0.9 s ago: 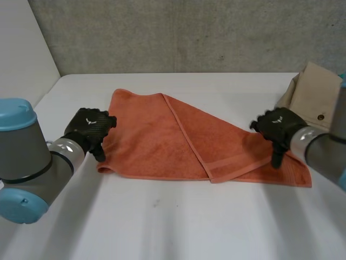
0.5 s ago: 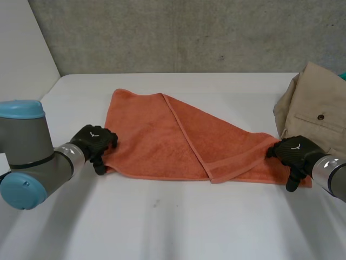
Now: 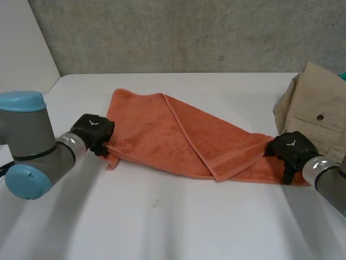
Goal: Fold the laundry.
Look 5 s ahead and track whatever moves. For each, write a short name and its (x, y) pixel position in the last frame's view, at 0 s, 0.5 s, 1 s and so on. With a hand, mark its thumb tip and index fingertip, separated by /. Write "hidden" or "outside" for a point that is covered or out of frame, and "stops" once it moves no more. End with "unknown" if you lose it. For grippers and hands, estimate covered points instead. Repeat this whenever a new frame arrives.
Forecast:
orange towel: (191, 143) (186, 132) (180, 116) (174, 69) (178, 109) (180, 137) (176, 147) (172, 156) (176, 8) (182, 84) (187, 129)
left hand: (103, 153)/(108, 142) (90, 127)/(95, 116) (59, 78)/(66, 65) (65, 6)/(69, 2) (78, 101)/(87, 90) (82, 157)/(93, 142) (69, 155)/(84, 140) (57, 153)/(74, 138) outside outside (66, 117)/(71, 107)
right hand: (287, 183)/(267, 154) (288, 154)/(276, 139) (309, 108)/(300, 93) (293, 26)/(289, 11) (278, 112)/(271, 99) (272, 165)/(261, 151) (281, 167)/(264, 151) (290, 168)/(267, 150) (290, 23)/(287, 8) (279, 103)/(269, 81) (272, 158)/(258, 130)

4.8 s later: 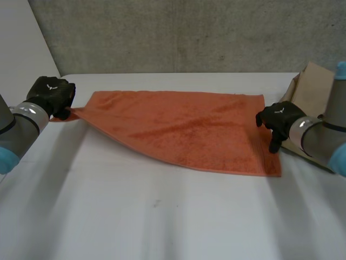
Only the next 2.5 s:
orange towel: (187, 129) (187, 129) (182, 127) (175, 142) (172, 162) (173, 151)
left hand: (66, 116)/(70, 107) (67, 118)/(71, 108) (67, 121)/(71, 111) (54, 157)/(64, 146) (45, 174)/(61, 159) (75, 129)/(90, 105)
right hand: (272, 151)/(258, 125) (272, 168)/(257, 138) (271, 166)/(259, 141) (284, 171)/(271, 157) (298, 183)/(280, 169) (289, 152)/(273, 124)

